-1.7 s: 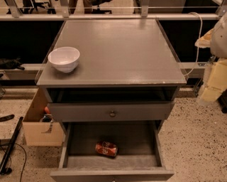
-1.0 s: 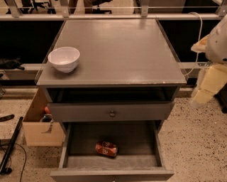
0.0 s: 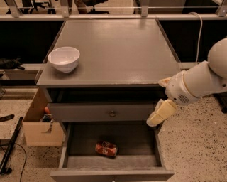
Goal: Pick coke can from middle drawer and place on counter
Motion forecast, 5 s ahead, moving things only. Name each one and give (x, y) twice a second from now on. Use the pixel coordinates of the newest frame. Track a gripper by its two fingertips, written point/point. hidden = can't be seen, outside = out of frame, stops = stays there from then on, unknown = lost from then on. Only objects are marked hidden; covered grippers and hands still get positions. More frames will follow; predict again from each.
robot gripper: (148, 124)/(159, 82) (146, 128)/(159, 87) (143, 142)/(161, 105) (142, 155)/(164, 121) (139, 157)/(161, 125) (133, 160)/(156, 132) (130, 161)/(153, 134) (127, 159)/(151, 131) (123, 156)/(143, 126) (122, 156)/(138, 126) (121, 158)/(135, 128)

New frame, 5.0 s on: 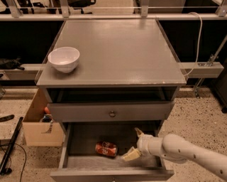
red coke can: (106, 149) (106, 149) (106, 149) (106, 149) (106, 149) (106, 149) (106, 149) (107, 146) (106, 147) (107, 147) (112, 143)
robot gripper: (121, 158)/(135, 128) (116, 157)/(129, 127) (112, 157)/(125, 127) (109, 159)/(122, 129) (106, 160)/(120, 131) (105, 160)/(118, 133) (105, 158)/(115, 135) (105, 152)/(112, 139) (105, 152)/(111, 140) (105, 152)/(111, 140) (111, 148)/(116, 135)

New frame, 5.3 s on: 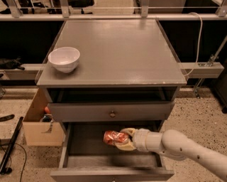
red coke can: (116, 139) (130, 130) (138, 127) (139, 120) (147, 103) (151, 87) (147, 72) (140, 54) (131, 50) (129, 54) (129, 57)
robot gripper: (115, 144)/(121, 131) (129, 138)/(134, 123) (136, 134)/(142, 119) (138, 127)/(143, 112) (145, 111)/(151, 94) (149, 95)/(156, 78) (146, 80)/(153, 63) (139, 61)/(146, 45) (130, 57)/(137, 42) (128, 59)/(135, 45) (128, 62)/(135, 48)

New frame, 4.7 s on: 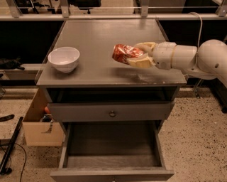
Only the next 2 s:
red coke can: (128, 55) (129, 57) (130, 58) stops

